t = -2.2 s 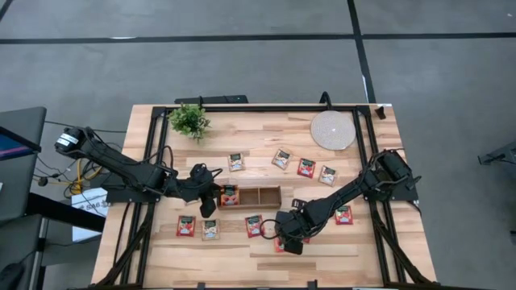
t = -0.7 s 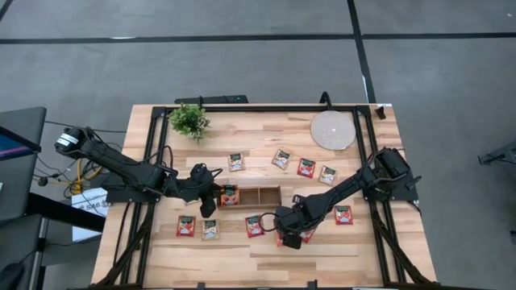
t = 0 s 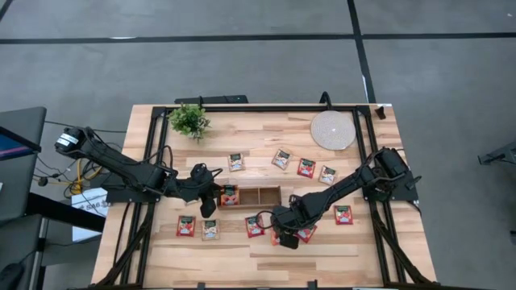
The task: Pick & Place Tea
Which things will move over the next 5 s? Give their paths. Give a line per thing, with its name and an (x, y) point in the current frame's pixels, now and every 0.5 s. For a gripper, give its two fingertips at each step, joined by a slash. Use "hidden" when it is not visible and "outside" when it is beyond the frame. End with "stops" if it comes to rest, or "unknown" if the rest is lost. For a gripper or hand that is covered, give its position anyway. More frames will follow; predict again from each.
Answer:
orange tea packet: (280, 238) (280, 237) (281, 236) (283, 235) (284, 233) (283, 232) (283, 231) (285, 227) (286, 219) (271, 211) (249, 200)
robot's left gripper: (224, 189)/(226, 193) (224, 189)/(226, 193) (224, 189)/(226, 193) (224, 189)/(226, 193) (225, 189)/(226, 193) (226, 189)/(227, 193) (226, 189)/(227, 193) (226, 189)/(227, 193) (229, 197)/(230, 200) (236, 200)/(235, 204) (238, 193)/(238, 198)
robot's right gripper: (285, 227)/(286, 224) (288, 226)/(288, 223) (288, 222)/(288, 221) (289, 222)/(289, 220) (286, 222)/(288, 216) (287, 223)/(289, 215) (290, 223)/(292, 216) (293, 217)/(293, 217) (294, 215)/(294, 214) (276, 207)/(276, 207) (255, 198)/(255, 198)

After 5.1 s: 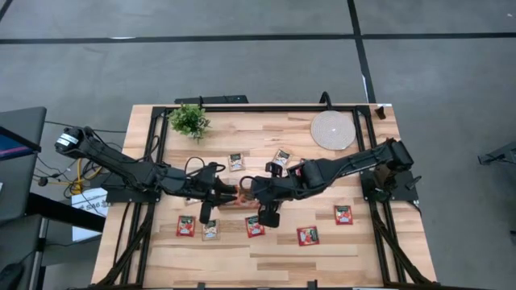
orange tea packet: (244, 198) (243, 198) (242, 198) (242, 198) (242, 197) (242, 197) (242, 199) (239, 199) (233, 197) (229, 193) (229, 193)
robot's left gripper: (238, 192)/(238, 197) (239, 190)/(238, 198) (241, 194)/(240, 201) (242, 191)/(241, 199) (243, 190)/(243, 196) (243, 193)/(243, 193) (243, 191)/(243, 191) (243, 188)/(243, 188) (234, 188)/(234, 188) (225, 183)/(225, 183) (220, 179)/(220, 179)
robot's right gripper: (255, 197)/(255, 197) (255, 197)/(255, 197) (252, 195)/(252, 195) (251, 194)/(251, 194) (251, 194)/(251, 194) (251, 195)/(251, 195) (250, 195)/(250, 195) (251, 196)/(252, 192) (273, 181)/(273, 175) (292, 170)/(293, 164) (306, 167)/(307, 161)

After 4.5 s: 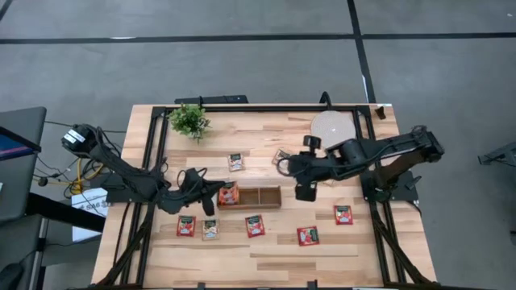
robot's left gripper: (225, 183)/(225, 183) (220, 179)/(220, 179) (227, 184)/(227, 184) (227, 185)/(227, 185) (225, 183)/(225, 183) (225, 183)/(225, 183) (224, 181)/(224, 181) (224, 181)/(225, 183) (223, 178)/(225, 181) (233, 175)/(236, 178) (231, 183)/(234, 185)
robot's right gripper: (292, 170)/(293, 164) (306, 167)/(307, 161) stops

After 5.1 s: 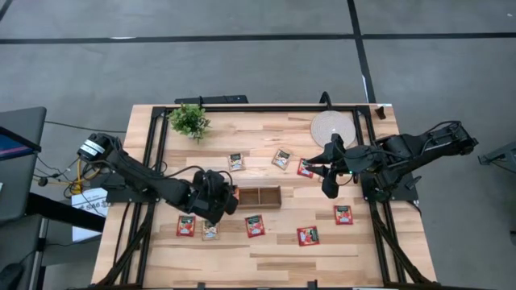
robot's left gripper: (230, 184)/(233, 186) (234, 182)/(237, 184) (233, 187)/(236, 189) (233, 188)/(235, 190) (229, 190)/(231, 191) (226, 183)/(228, 184) (204, 178)/(206, 180) (188, 178)/(189, 180) (180, 178)/(182, 180) (179, 180)/(181, 182) (185, 177)/(189, 182)

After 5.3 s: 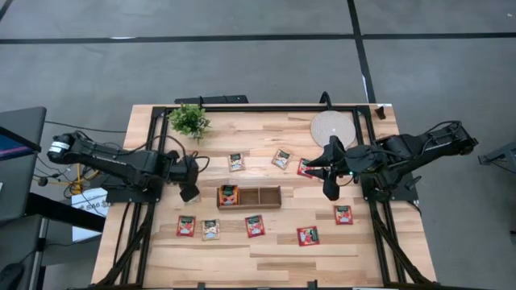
beige tea packet: (191, 195) (191, 195) (191, 195) (192, 194) (196, 189) (201, 184) (201, 185) (201, 186) (201, 185) (201, 181) (201, 178)
robot's left gripper: (190, 174)/(194, 181) (192, 176)/(195, 182) (188, 178)/(193, 183) (188, 182)/(193, 186) (190, 180)/(196, 184) (196, 174)/(202, 177) (195, 173)/(200, 177) (197, 176)/(202, 181) (200, 178)/(204, 182) (201, 176)/(202, 177) (198, 173)/(200, 174)

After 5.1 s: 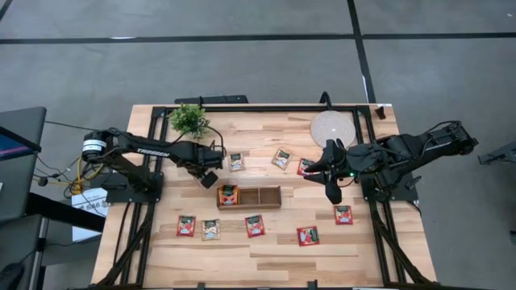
beige tea packet: (201, 177) (197, 164) stops
robot's left gripper: (197, 168)/(198, 169) (205, 148)/(206, 148) (199, 157)/(200, 157) (194, 162)/(194, 163) (195, 152)/(195, 153) (200, 156)/(201, 156) (203, 159)/(203, 159) (203, 158)/(203, 159) (203, 158)/(204, 158) (202, 157)/(207, 159) (195, 156)/(205, 164)
robot's right gripper: (304, 178)/(304, 172) (296, 178)/(296, 173) (292, 187)/(292, 182) stops

